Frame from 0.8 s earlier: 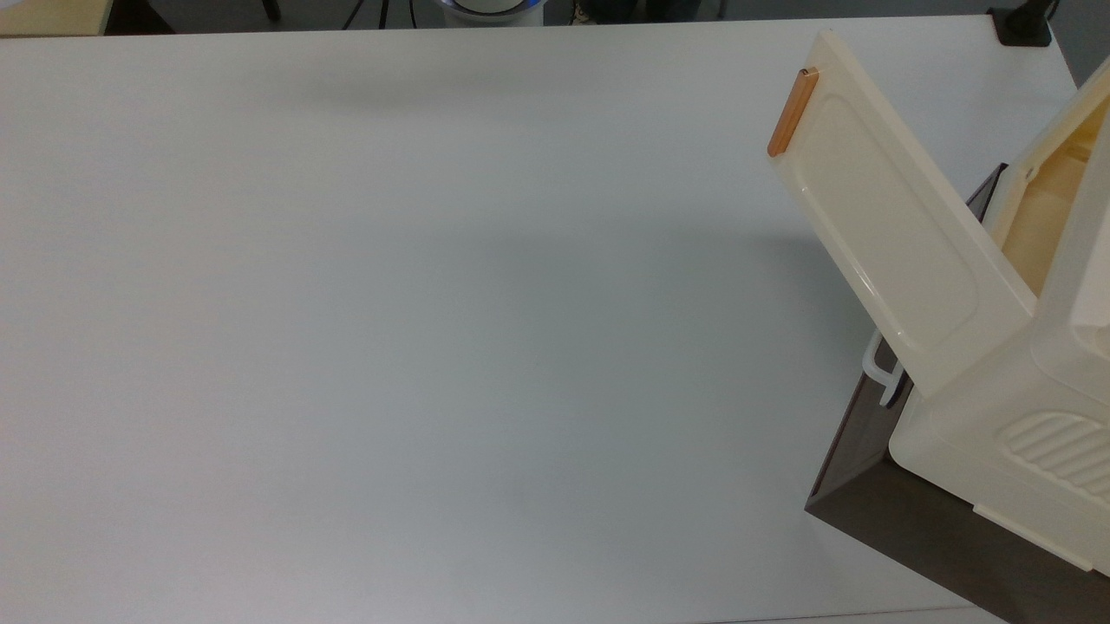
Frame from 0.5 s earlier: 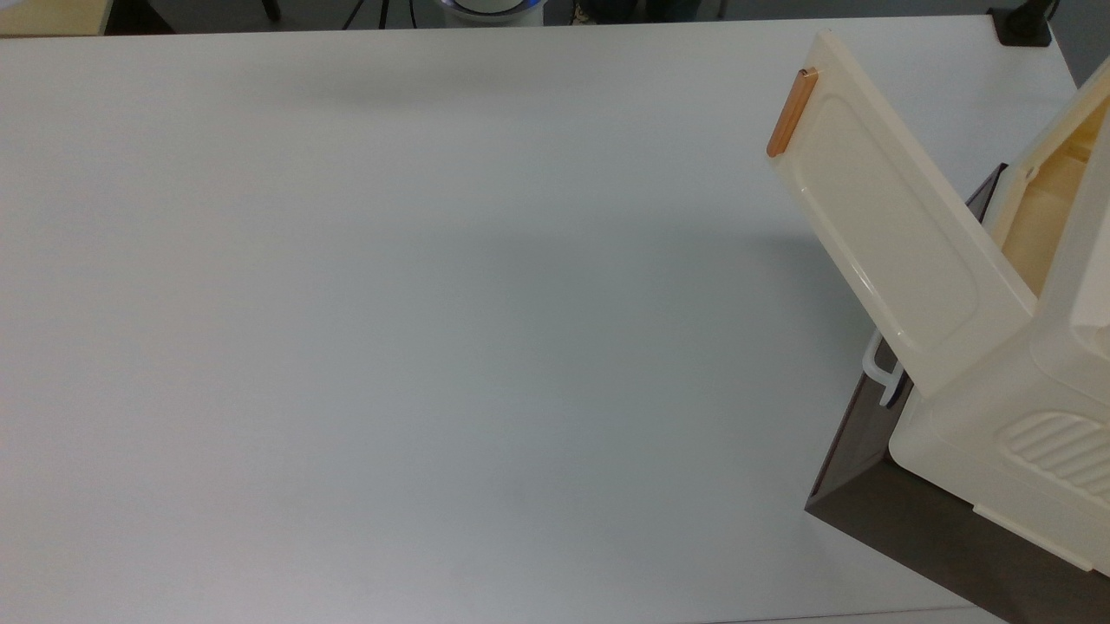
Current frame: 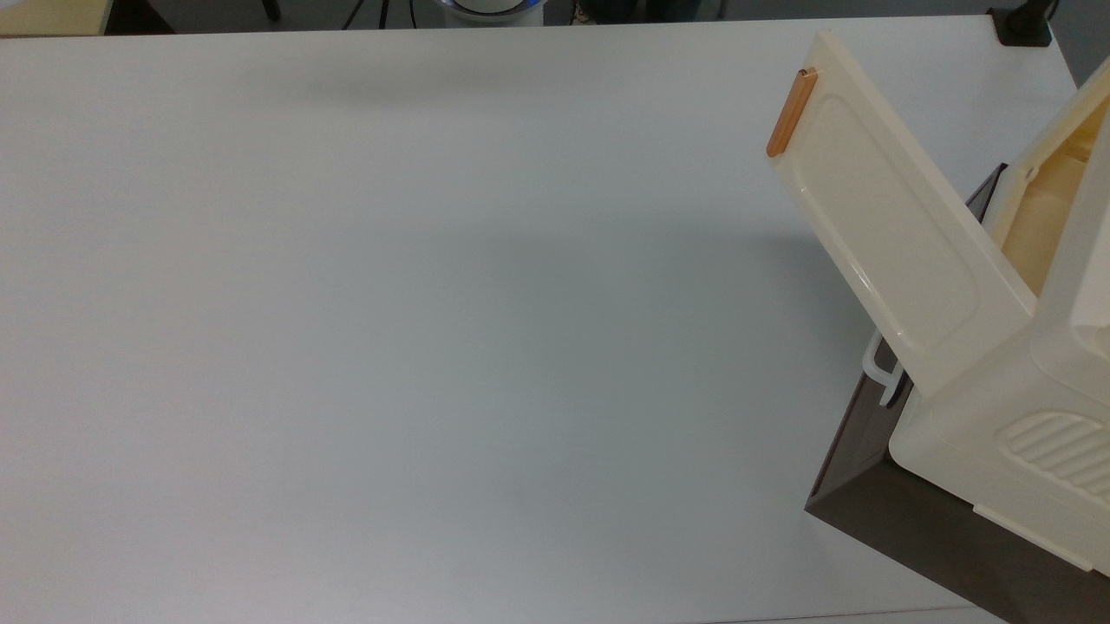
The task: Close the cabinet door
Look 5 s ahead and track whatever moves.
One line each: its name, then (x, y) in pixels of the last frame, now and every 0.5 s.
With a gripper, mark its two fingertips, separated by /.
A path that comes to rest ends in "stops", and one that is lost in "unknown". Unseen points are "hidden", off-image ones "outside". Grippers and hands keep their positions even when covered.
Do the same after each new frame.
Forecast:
cream cabinet door with orange handle: (893, 222) (893, 222) (893, 222) (893, 222) (893, 222) (893, 222) (893, 222) (893, 222) (951, 220) (999, 220) (1019, 228)
gripper: outside outside outside outside (319, 51)/(327, 50) (463, 87)/(471, 85) (621, 131)/(628, 130) (745, 176)/(753, 175) (847, 184)/(855, 183) (925, 173)/(933, 171) (979, 180)/(987, 178)

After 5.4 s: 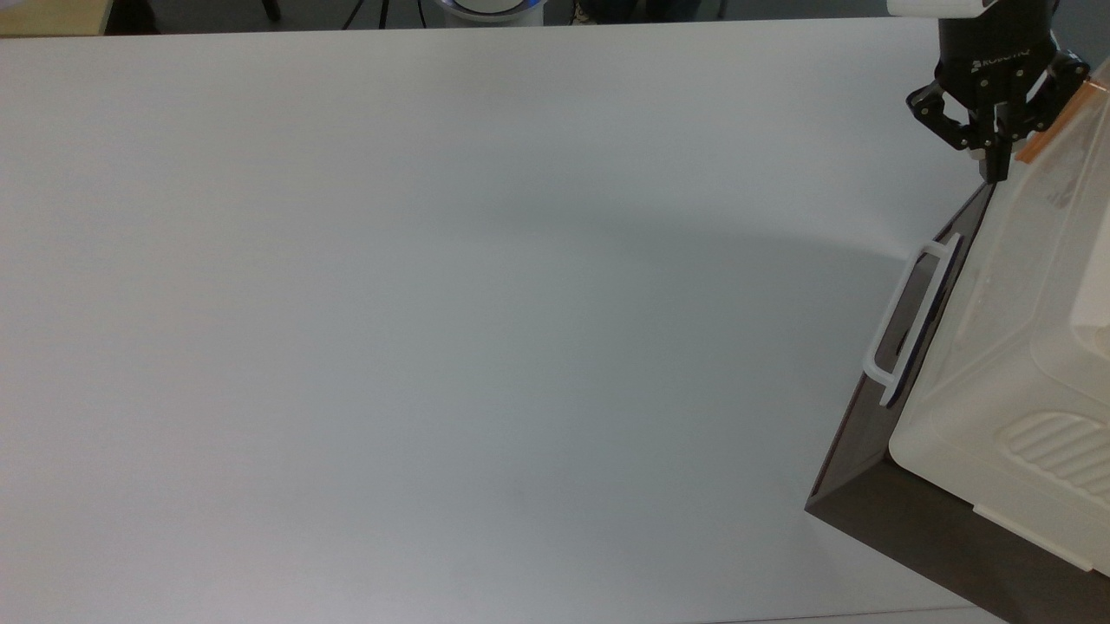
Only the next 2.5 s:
gripper: (1000, 183)/(1008, 181) (997, 190)/(1006, 188) (792, 163)/(800, 161) (522, 122)/(585, 125) (402, 113)/(496, 119) (346, 101)/(444, 103)

